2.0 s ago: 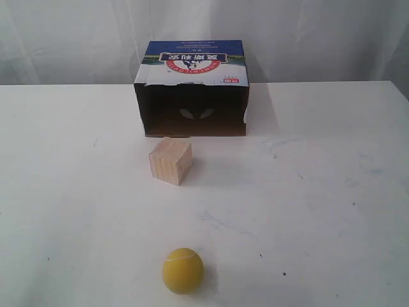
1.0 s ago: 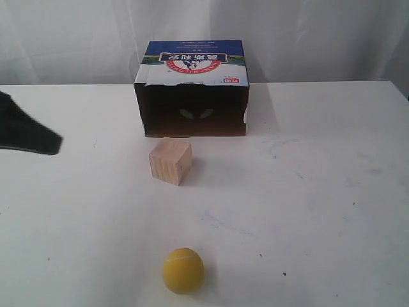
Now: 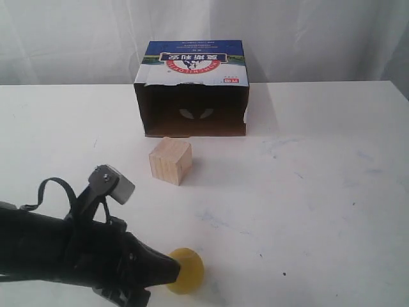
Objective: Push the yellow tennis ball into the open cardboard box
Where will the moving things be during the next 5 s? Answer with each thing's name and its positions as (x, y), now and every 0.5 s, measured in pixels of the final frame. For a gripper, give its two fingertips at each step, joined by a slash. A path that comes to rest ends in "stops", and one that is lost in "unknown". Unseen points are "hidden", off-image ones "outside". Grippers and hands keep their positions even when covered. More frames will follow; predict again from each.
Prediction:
yellow tennis ball: (183, 271) (183, 271) (184, 256) (184, 239) (188, 229) (194, 224) (200, 220) (208, 210) (216, 203) (217, 205) (219, 205)
robot's left gripper: (175, 269)/(177, 270) (181, 299)/(182, 301) (206, 269)/(208, 271) (196, 218)/(197, 220) (213, 215)/(214, 216) (228, 218)/(229, 220) (244, 194)/(245, 195) (229, 178)/(231, 179) (236, 195)/(237, 196) (238, 197)/(239, 198) (242, 198)/(243, 200)

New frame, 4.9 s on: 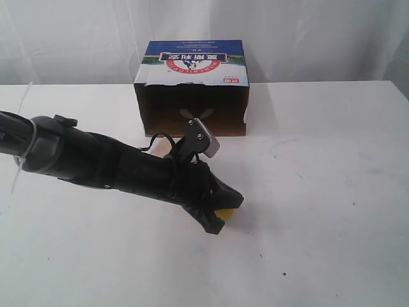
yellow tennis ball: (217, 207) (225, 197) (236, 183) (242, 170) (231, 165) (214, 161) (214, 160) (218, 157) (218, 154) (214, 152) (214, 149)
robot's left gripper: (241, 198)/(242, 200) (244, 198)/(245, 200) (242, 150)/(244, 151) (109, 109)/(111, 110) (10, 93)/(13, 93) outside outside outside outside (0, 192)/(3, 193) (1, 192)/(4, 193)
robot's right gripper: outside outside (342, 78)/(342, 78) (260, 124)/(260, 124) (231, 134)/(231, 134) (206, 148)/(206, 148) (213, 144)/(213, 144) (220, 136)/(220, 136) (221, 131)/(221, 131) (198, 130)/(198, 130) (211, 134)/(211, 134)

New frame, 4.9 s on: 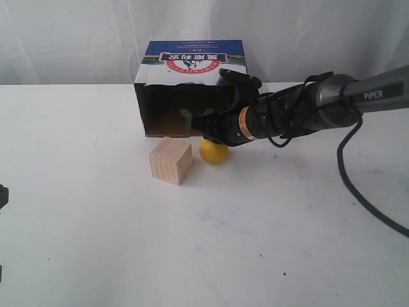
yellow tennis ball: (213, 150) (216, 149) (218, 147) (219, 146) (212, 146) (210, 145) (212, 145) (213, 145) (212, 145) (210, 144) (210, 138)
robot's left gripper: (1, 192)/(4, 193) (8, 194)/(11, 195) (10, 194)/(13, 196) stops
robot's right gripper: (207, 135)/(208, 135) (218, 132)/(218, 132) (221, 131)/(221, 131) (219, 122)/(219, 122) (204, 125)/(204, 125) (216, 132)/(216, 132) (220, 127)/(220, 127) (186, 137)/(186, 137) (187, 143)/(187, 143) (192, 123)/(192, 123) (208, 156)/(208, 156)

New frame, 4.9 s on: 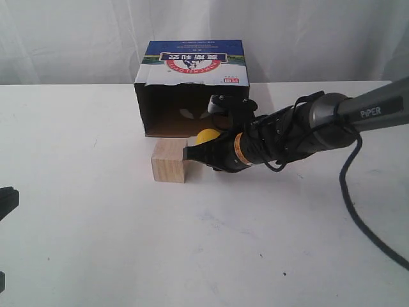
yellow tennis ball: (210, 143) (213, 118) (216, 93) (215, 83) stops
robot's right gripper: (208, 160)/(208, 160) (216, 106)/(216, 106) (205, 111)/(205, 111) outside outside outside outside outside outside outside outside

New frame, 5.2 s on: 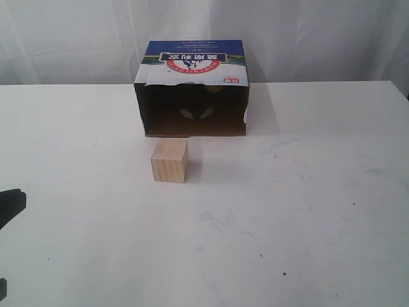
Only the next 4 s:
yellow tennis ball: (214, 83) (214, 83) (214, 83) (214, 83) (214, 83) (214, 83) (212, 84) (205, 86) (188, 89)
robot's left gripper: (19, 197)/(21, 198) outside outside outside outside outside stops

